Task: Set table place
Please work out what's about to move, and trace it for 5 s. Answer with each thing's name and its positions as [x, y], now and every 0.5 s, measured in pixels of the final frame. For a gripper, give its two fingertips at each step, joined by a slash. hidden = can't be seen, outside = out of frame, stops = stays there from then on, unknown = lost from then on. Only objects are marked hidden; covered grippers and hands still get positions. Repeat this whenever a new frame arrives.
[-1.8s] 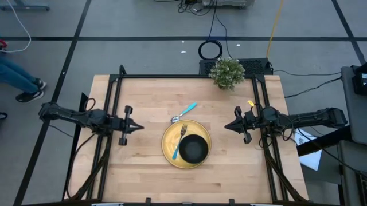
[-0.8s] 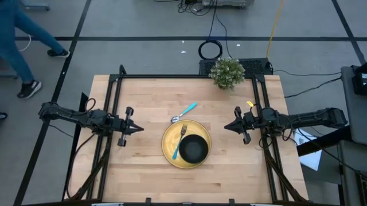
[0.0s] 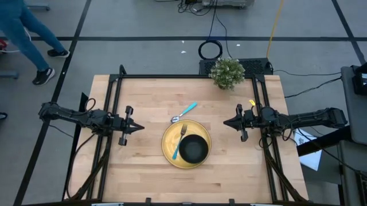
robot's right gripper: [224, 123]/[224, 123] [224, 123]/[224, 123] [224, 123]/[224, 123] [224, 123]/[224, 123] [221, 118]/[221, 118] [214, 115]/[214, 115] [212, 117]/[212, 117] [209, 111]/[209, 111] [204, 101]/[204, 101] [202, 101]/[202, 101] [195, 89]/[195, 89]

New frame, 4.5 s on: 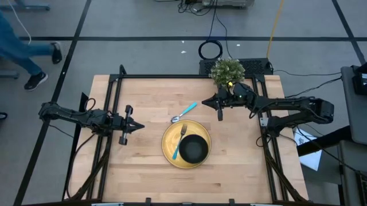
robot's right gripper: [202, 101]/[202, 101] [195, 89]/[195, 89] [193, 94]/[193, 94] [192, 97]/[192, 97] [193, 97]/[193, 97] [189, 92]/[189, 92] [186, 96]/[185, 95] [189, 108]/[184, 102] [189, 109]/[184, 103] [188, 110]/[183, 105] [189, 112]/[184, 107]

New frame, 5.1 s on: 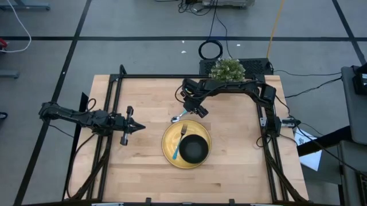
robot's right gripper: [189, 112]/[184, 107] [189, 113]/[184, 107] [190, 110]/[186, 104] [190, 111]/[186, 105] [194, 110]/[191, 105] [196, 111]/[192, 105] [195, 109]/[194, 107] [193, 108]/[193, 108] [195, 110]/[194, 107] stops

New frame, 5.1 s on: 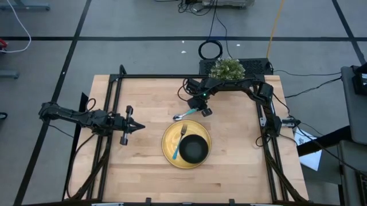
spoon with turquoise handle: [187, 113] [186, 113] [184, 112] [184, 110] [183, 109] [183, 108] [184, 107] [189, 110] [193, 120] [195, 131] [200, 133]
robot's right gripper: [196, 110]/[195, 108] [194, 107]/[193, 106] [194, 109]/[193, 108] [193, 108]/[192, 106] [194, 104]/[193, 102] [195, 104]/[194, 102] [196, 103]/[195, 101] [201, 104]/[200, 102] [207, 116]/[205, 114] [208, 124]/[207, 122] [215, 126]/[214, 124]

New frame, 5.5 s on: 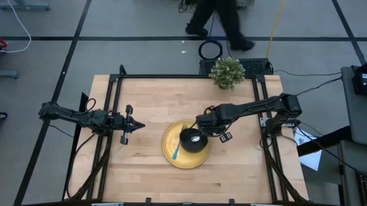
spoon with turquoise handle: [204, 134] [203, 135] [202, 137] [201, 140] [202, 141] [202, 138] [202, 139] [201, 139] [202, 141] stops
robot's right gripper: [216, 126]/[215, 124] [213, 125]/[212, 123] [212, 129]/[211, 127] [212, 131]/[211, 129] [212, 131]/[211, 129] [213, 129]/[211, 127] [211, 129]/[210, 127] [210, 130]/[208, 128] stops

